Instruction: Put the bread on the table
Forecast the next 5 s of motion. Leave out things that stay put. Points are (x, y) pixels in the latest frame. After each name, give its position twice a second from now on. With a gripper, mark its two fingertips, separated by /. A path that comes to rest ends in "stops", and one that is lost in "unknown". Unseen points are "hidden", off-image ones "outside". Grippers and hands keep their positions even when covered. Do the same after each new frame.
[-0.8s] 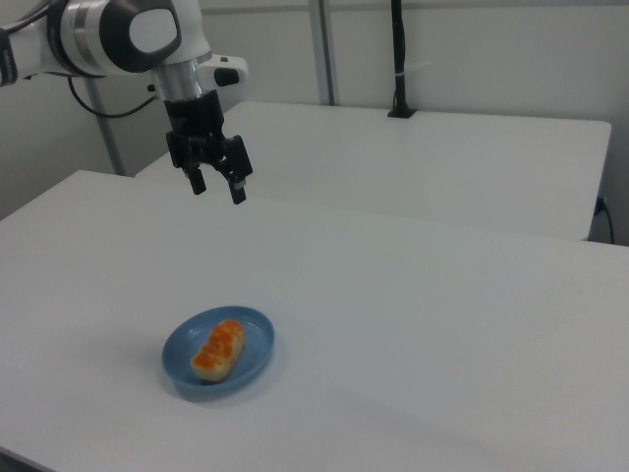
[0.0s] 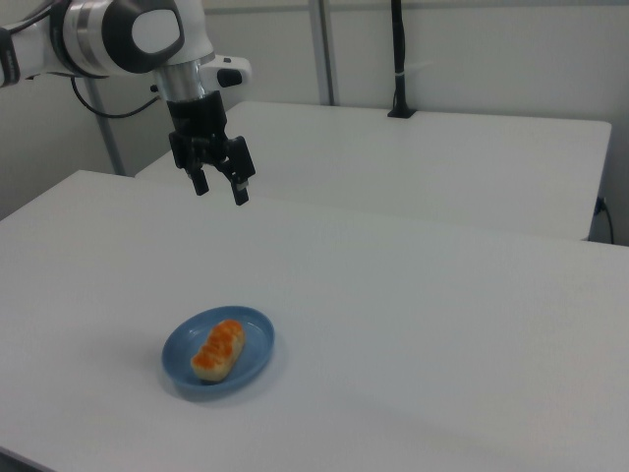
bread roll with orange top: (218, 351) (218, 351) (218, 351) (218, 351) (218, 351) (218, 351) (218, 351) (209, 333) (187, 293) (166, 253) (165, 259)
gripper: (242, 202)/(205, 193) (242, 200)/(206, 192) (243, 198)/(206, 190) (249, 218)/(207, 211) (259, 258)/(217, 252) (258, 317)/(215, 311) (242, 347)/(198, 343) (233, 352)/(212, 351) (217, 295)/(198, 293) (177, 250)/(157, 247) (178, 277)/(152, 272)

